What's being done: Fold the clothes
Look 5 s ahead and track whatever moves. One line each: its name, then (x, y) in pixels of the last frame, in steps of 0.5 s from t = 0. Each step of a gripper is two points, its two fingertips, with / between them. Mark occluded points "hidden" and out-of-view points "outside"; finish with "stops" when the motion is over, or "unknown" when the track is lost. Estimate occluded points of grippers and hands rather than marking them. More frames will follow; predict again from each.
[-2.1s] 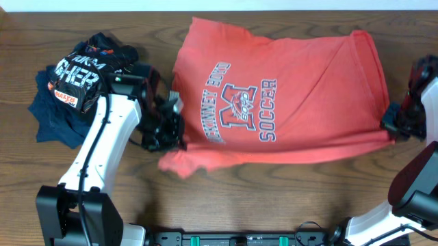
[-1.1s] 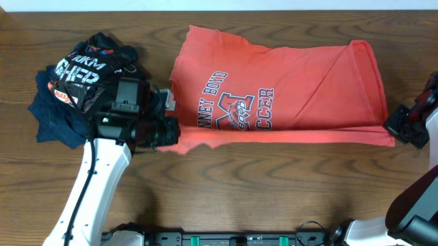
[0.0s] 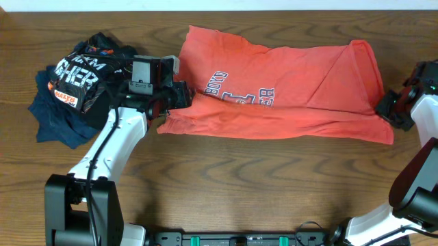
red soccer T-shirt: (275, 90) (275, 90) (275, 90) (275, 90) (275, 90) (275, 90) (275, 90) (277, 94) (279, 98) (279, 101) (276, 113)
robot's left gripper: (181, 90)/(194, 89) (178, 106)/(192, 104) (178, 107)/(191, 106) (184, 112)/(186, 112) (183, 119)/(184, 119) (181, 119)/(183, 118) (180, 118)/(182, 118) (176, 145)/(179, 144) (175, 126)/(179, 126) (173, 118)/(179, 117) (166, 154)/(168, 154)
robot's right gripper: (381, 111)/(390, 117) (376, 120)/(387, 128) (376, 122)/(384, 127) (376, 123)/(377, 124) (383, 97)/(386, 100) (375, 116)/(380, 119) (362, 122)/(370, 126) (367, 143)/(374, 147) (370, 145)/(377, 150) stops

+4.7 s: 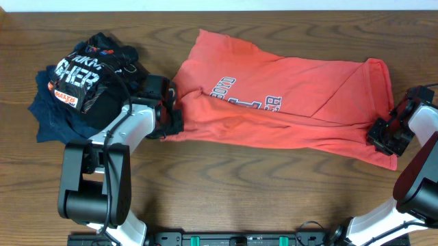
red soccer T-shirt: (279, 101) (274, 121) (272, 126) stops
robot's left gripper: (172, 127)/(175, 127) (163, 171)/(165, 171) (149, 148)/(170, 145) (155, 83)/(178, 82) (163, 61)/(183, 60) (170, 65)/(189, 65) (179, 64)/(189, 63) (187, 70)/(187, 70) (183, 66)/(184, 66) stops
robot's right gripper: (370, 144)/(377, 150) (370, 148)/(378, 153) (377, 137)/(388, 145) (386, 108)/(403, 119) (383, 110)/(401, 120) (382, 112)/(400, 122) (382, 113)/(399, 123) (382, 114)/(397, 124) (361, 85)/(383, 93) (348, 69)/(367, 74) (347, 70)/(349, 70)

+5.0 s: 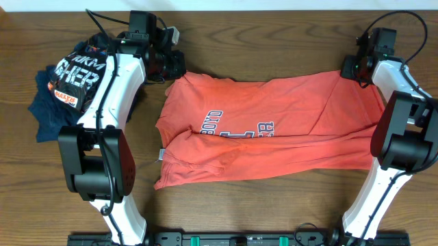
red soccer T-shirt: (272, 127) (272, 128) (273, 134) (275, 144) (276, 148) stops
robot's left gripper: (183, 67)/(184, 67) (182, 69)/(183, 69) (178, 86)/(179, 85) (175, 113)/(175, 113) (171, 137)/(172, 136) (175, 150)/(176, 150) (160, 162)/(168, 162) (174, 141)/(181, 141) (196, 128)/(208, 127) (194, 126)/(207, 125) (199, 128)/(205, 127)
robot's right gripper: (346, 69)/(350, 70) (352, 76)/(352, 76) (386, 98)/(386, 98) (400, 128)/(400, 128) (407, 140)/(407, 140) (406, 143)/(406, 143) (404, 148)/(410, 151) (397, 142)/(406, 146) (393, 140)/(402, 144) stops

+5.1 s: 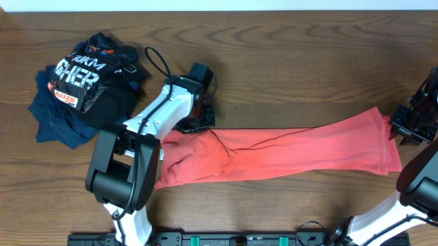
robot's left gripper: (202, 128)/(203, 127) (198, 128)/(205, 127) (205, 130)/(216, 128) (199, 133)/(210, 130) (201, 132)/(203, 132) (202, 131)/(203, 131) (196, 131)/(211, 128) (202, 135)/(208, 134) (205, 132)/(206, 132) (235, 135)/(236, 135) (235, 136)/(249, 138)

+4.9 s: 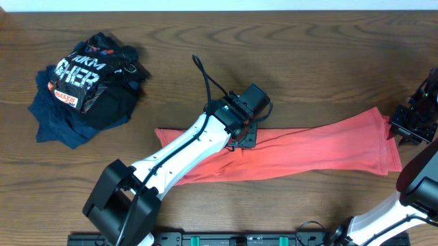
red soccer T-shirt: (276, 150) (276, 150) (276, 150) (276, 150) (280, 151) (281, 151) (281, 149) (265, 152) (255, 151) stops
robot's left gripper: (236, 137)/(248, 138) (216, 142)/(231, 143) (194, 149)/(208, 148) (196, 148)/(209, 147) (194, 146)/(207, 145) (176, 133)/(190, 129) stops
robot's right gripper: (390, 139)/(400, 144) (390, 140)/(401, 146) (378, 142)/(396, 149) (376, 143)/(402, 151) (382, 144)/(401, 151) (383, 145)/(383, 145) (394, 123)/(394, 123) (334, 120)/(334, 120) (301, 129)/(301, 129) (286, 135)/(295, 133) (301, 133)/(312, 131)

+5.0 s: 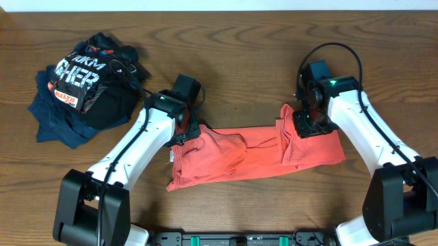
red soccer T-shirt: (255, 152) (255, 152) (255, 152) (255, 153) (255, 153) (255, 153) (255, 153) (252, 153) (235, 150) (224, 142) (241, 143)
robot's left gripper: (176, 136)/(190, 132) (176, 136)/(190, 132) (176, 136)/(190, 132) (176, 136)/(190, 132) (176, 137)/(190, 132) (167, 145)/(193, 139) (171, 159)/(197, 155) (192, 159)/(197, 158) (165, 145)/(166, 145) (174, 127)/(175, 127) (236, 137)/(237, 137)
robot's right gripper: (301, 133)/(312, 131) (283, 142)/(296, 139) (291, 150)/(291, 150) (299, 167)/(299, 167) (277, 158)/(282, 157) (283, 142)/(290, 140) (308, 130)/(318, 129) (309, 129)/(320, 129) (318, 128)/(328, 129) (329, 130)/(340, 131) (331, 133)/(342, 134)

